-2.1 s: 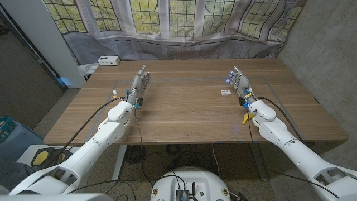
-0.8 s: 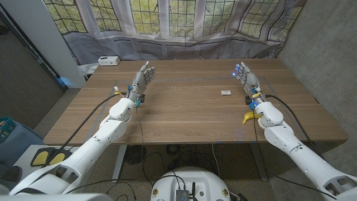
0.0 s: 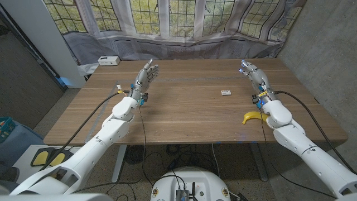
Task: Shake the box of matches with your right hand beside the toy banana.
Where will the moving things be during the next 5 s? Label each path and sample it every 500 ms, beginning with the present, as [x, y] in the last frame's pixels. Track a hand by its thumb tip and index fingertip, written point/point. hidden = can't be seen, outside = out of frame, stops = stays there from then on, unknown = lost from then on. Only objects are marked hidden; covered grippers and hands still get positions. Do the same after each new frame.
right robot hand: [242, 64]/[243, 61] [239, 64]/[243, 59] [235, 65]/[240, 57] [231, 67]/[237, 55] [230, 69]/[234, 55] [230, 71]/[232, 58] [229, 73]/[229, 60] [228, 75]/[225, 63] [226, 77]/[223, 66] [226, 81]/[223, 70] [226, 84]/[224, 74]

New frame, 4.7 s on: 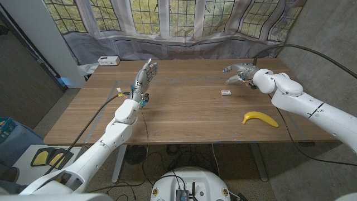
right robot hand: [226, 83]/[224, 71] [226, 85]/[224, 75] [226, 88]/[224, 78] [225, 91]/[224, 80] [224, 93]/[223, 82] [224, 94]/[223, 83] [225, 95]/[223, 86] [225, 96]/[223, 88] stops

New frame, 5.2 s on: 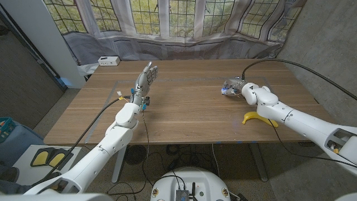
small white matchbox: [226, 92] [227, 92] [227, 93] [227, 93] [227, 90] [227, 86] [228, 81] [229, 76] [230, 70] [232, 64] [246, 50]
right robot hand: [225, 95]/[224, 89] [226, 95]/[224, 89] [227, 96]/[225, 90] [227, 95]/[225, 90] [226, 92]/[225, 86] [227, 88]/[225, 82] [229, 83]/[226, 77] [230, 78]/[227, 72] [232, 73]/[230, 66] [233, 67]/[232, 59] [246, 55]/[246, 47]

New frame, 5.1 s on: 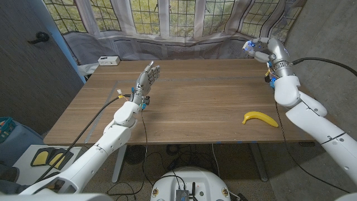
small white matchbox: [249, 47] [272, 53] [276, 60] [264, 50] [239, 44] [233, 49] [228, 54] [232, 55] [265, 52] [278, 58] [263, 51]
right robot hand: [249, 52]/[250, 44] [272, 57]/[275, 50] [276, 62]/[280, 58] [266, 53]/[268, 48] [240, 47]/[241, 39] [235, 51]/[235, 44] [229, 56]/[230, 49] [232, 57]/[234, 51] [265, 56]/[268, 50] [278, 61]/[281, 57] [264, 54]/[267, 48]

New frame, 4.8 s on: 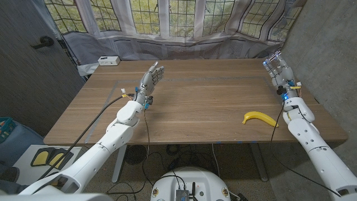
small white matchbox: [274, 56] [248, 43] [206, 58] [204, 65] [204, 70] [208, 73] [213, 77] [216, 83] [219, 89] [221, 95] [222, 101]
right robot hand: [274, 59]/[278, 54] [248, 47]/[251, 39] [208, 60]/[208, 54] [206, 68]/[204, 61] [206, 74]/[203, 66] [210, 76]/[207, 68] [214, 79]/[212, 72] [218, 85]/[216, 78] [220, 91]/[218, 85] [222, 98]/[220, 91] [223, 104]/[221, 97]

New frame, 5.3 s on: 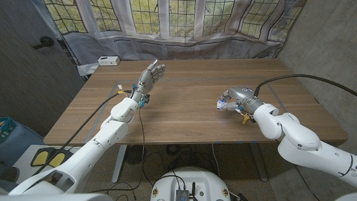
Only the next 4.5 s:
small white matchbox: [223, 105] [223, 109] [224, 113] [224, 116] [224, 118] stops
right robot hand: [223, 107]/[221, 100] [223, 112]/[222, 105] [223, 117]/[222, 108] [223, 120]/[222, 112] [223, 121]/[222, 114] [224, 123]/[223, 115] [225, 123]/[223, 115] [225, 124]/[223, 114] [223, 122]/[221, 112] [222, 115]/[220, 105]

